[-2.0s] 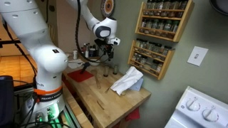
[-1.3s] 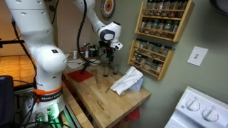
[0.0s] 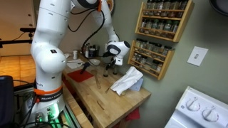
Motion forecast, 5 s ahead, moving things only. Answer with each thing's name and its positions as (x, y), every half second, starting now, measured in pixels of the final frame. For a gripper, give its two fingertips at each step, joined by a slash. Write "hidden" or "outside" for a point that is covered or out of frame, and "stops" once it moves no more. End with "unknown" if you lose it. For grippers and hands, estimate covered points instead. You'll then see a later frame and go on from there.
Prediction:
glass spice jar with black lid: (106, 71) (106, 71) (106, 71) (107, 70) (108, 70) (109, 72) (107, 72) (107, 73) (108, 74) stops
gripper: (107, 70)/(111, 66) (104, 71)/(110, 68) (104, 72)/(107, 70) (104, 71)/(108, 70) (105, 69)/(109, 68) (107, 72)/(110, 71) (105, 72)/(109, 71) (105, 73)/(109, 73) (105, 75)/(109, 74) (107, 75)/(113, 73) (109, 79)/(115, 76)

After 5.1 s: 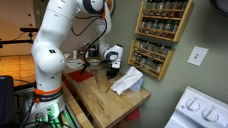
glass spice jar with black lid: (109, 75) (109, 75) (109, 74) (110, 72) (109, 68) (105, 66) (104, 67) (104, 68) (107, 69) stops
gripper: (109, 79)/(115, 76) (109, 78)/(112, 76) (108, 77)/(112, 75) (109, 77)/(112, 75) (110, 69)/(113, 68) (106, 67)/(110, 66) (105, 65)/(109, 65) (106, 66)/(109, 66) (109, 67)/(111, 66) (110, 66)/(112, 66) (111, 67)/(112, 66)

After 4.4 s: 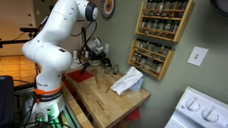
gripper: (110, 66)/(112, 66) (110, 67)/(112, 66) (110, 67)/(111, 66) (110, 65)/(111, 63) (111, 62)/(111, 59) (116, 59)/(114, 56) (118, 61)/(116, 58) (116, 64)/(112, 62) (117, 66)/(114, 63) (117, 67)/(114, 65) (117, 68)/(115, 67)

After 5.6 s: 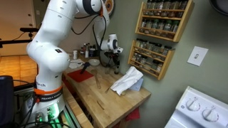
glass spice jar with black lid: (117, 69) (115, 69) (112, 70) (108, 73) (105, 72) (105, 73) (105, 73) (104, 74) stops
gripper: (118, 68)/(116, 66) (117, 67)/(115, 65) (114, 68)/(111, 67) (110, 70)/(107, 69) (108, 70)/(103, 70) (108, 70)/(103, 70) (108, 70)/(104, 71) (108, 70)/(102, 70) (109, 70)/(101, 70) (109, 70)/(101, 70) (108, 71)/(100, 70)

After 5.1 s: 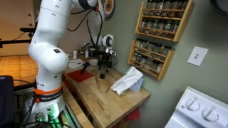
gripper: (107, 72)/(100, 70) (104, 75)/(99, 72) (101, 76)/(100, 72) (98, 75)/(100, 73) (98, 75)/(100, 73) (96, 74)/(101, 72) (97, 74)/(104, 73) (96, 74)/(105, 75) (98, 75)/(106, 77) (97, 75)/(105, 78) (98, 76)/(104, 78)

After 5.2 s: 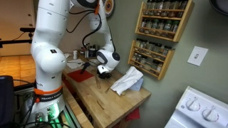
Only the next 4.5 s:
glass spice jar with black lid: (103, 75) (103, 73) (103, 71) (103, 69) (103, 68) (104, 73) (105, 75) stops
gripper: (99, 76)/(104, 78) (99, 77)/(104, 79) (100, 75)/(105, 76) (99, 71)/(104, 74) (100, 69)/(105, 72) (102, 72)/(108, 74) (104, 72)/(109, 74) (104, 73)/(110, 74) (104, 73)/(110, 74) (103, 71)/(113, 72)

